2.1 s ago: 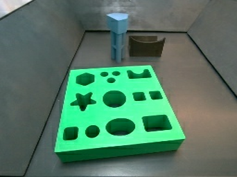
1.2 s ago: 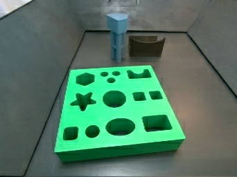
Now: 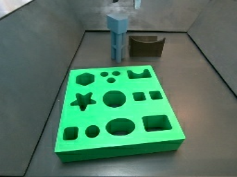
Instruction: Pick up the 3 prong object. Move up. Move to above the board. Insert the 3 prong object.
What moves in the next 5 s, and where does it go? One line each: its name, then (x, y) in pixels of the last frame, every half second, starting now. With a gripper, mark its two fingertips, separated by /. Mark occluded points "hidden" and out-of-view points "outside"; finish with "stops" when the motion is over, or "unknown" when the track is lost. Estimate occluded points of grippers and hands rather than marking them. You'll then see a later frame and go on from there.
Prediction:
blue three-prong peg: (118, 36) (118, 36) (118, 36) (118, 36) (119, 36) (119, 37) (120, 33) (122, 17) (132, 7) (137, 3) (129, 3)
gripper: (137, 8)/(118, 3) (135, 17)/(117, 11) (132, 23)/(114, 16) (127, 34)/(111, 26) (123, 36)/(116, 33) (124, 36)/(116, 32) (125, 32)/(117, 29) (128, 16)/(119, 13) outside outside outside

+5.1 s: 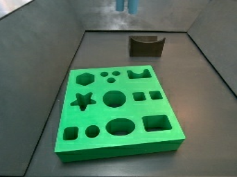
blue three-prong peg: (127, 4) (119, 4) (119, 5) (118, 6) (116, 7) (115, 10) (114, 18) (112, 30) (111, 37) (111, 42) (110, 48)
gripper: outside outside outside outside outside outside (120, 9)/(109, 4) (120, 26)/(110, 21) (118, 36)/(109, 31) (117, 42)/(108, 37) (116, 46)/(107, 40)

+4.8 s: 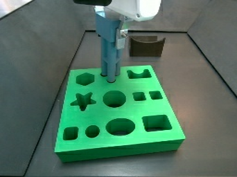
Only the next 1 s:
blue three-prong peg: (110, 45) (110, 52) (109, 65)
gripper: (117, 45)/(107, 39) (116, 51)/(106, 45) (115, 63)/(105, 57)

